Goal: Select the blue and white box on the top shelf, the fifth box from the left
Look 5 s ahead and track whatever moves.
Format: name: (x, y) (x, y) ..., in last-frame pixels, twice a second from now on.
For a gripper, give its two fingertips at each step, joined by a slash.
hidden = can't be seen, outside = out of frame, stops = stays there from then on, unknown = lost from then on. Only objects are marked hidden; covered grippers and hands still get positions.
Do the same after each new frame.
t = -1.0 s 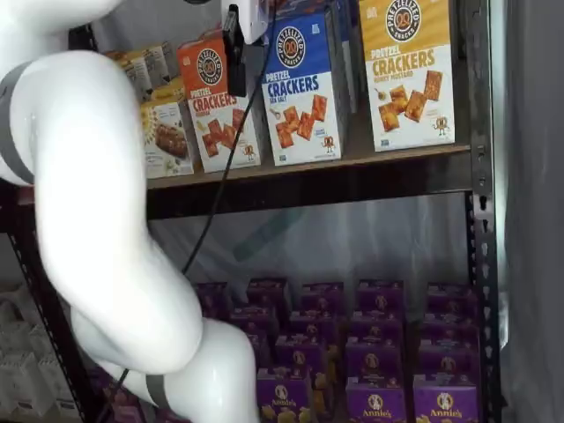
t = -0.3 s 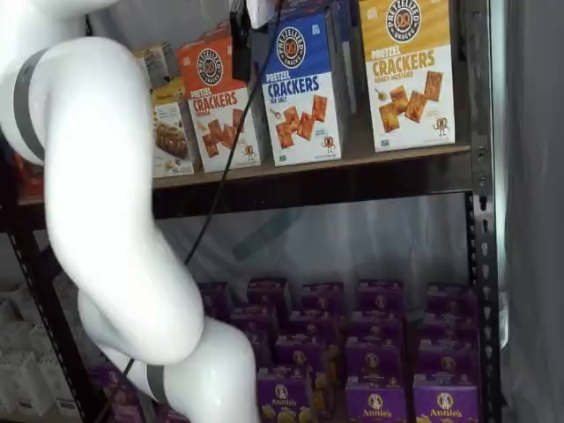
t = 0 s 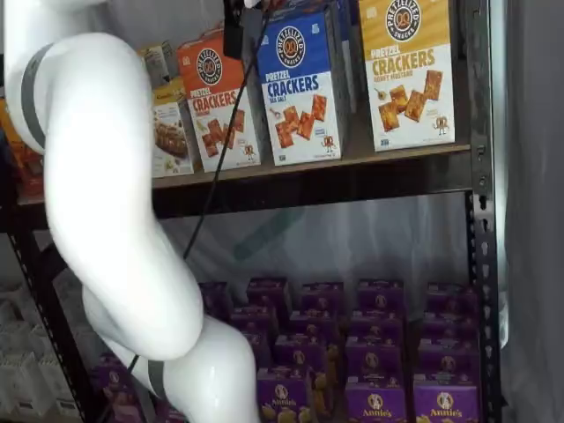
blue and white pretzel crackers box: (301, 86) (301, 86) (301, 86) (301, 86) (301, 87) (300, 88) (298, 88) (297, 89) (295, 90) (293, 90) (283, 85)
robot gripper: (233, 57)/(252, 37) (237, 31)/(256, 13) (263, 31)/(279, 14) (279, 40)/(293, 24) (287, 53)/(300, 37) (289, 59)/(301, 45) (288, 60)/(299, 48) (286, 61)/(297, 50) (283, 62)/(295, 51) (281, 60)/(293, 49) (270, 51)/(282, 41)

